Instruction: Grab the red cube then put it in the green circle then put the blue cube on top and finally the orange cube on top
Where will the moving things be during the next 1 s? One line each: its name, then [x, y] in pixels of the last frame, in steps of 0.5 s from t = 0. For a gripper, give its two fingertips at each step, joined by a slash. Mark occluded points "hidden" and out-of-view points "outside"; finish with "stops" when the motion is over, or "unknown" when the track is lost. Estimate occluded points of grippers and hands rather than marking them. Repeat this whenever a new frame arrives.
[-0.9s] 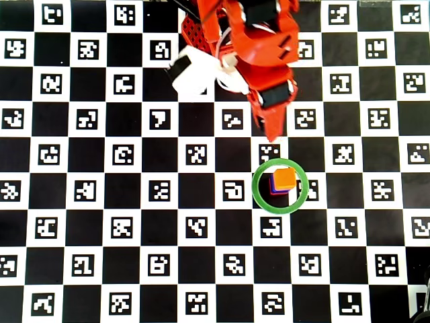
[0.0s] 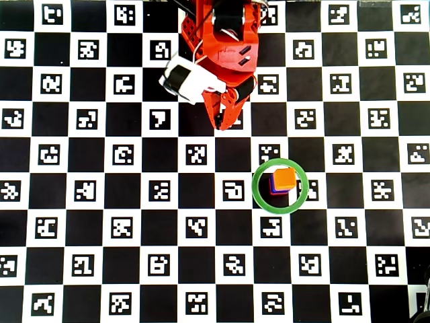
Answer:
red robot gripper: [217, 129]/[222, 130] [222, 119]/[228, 120] [223, 119]/[228, 120]

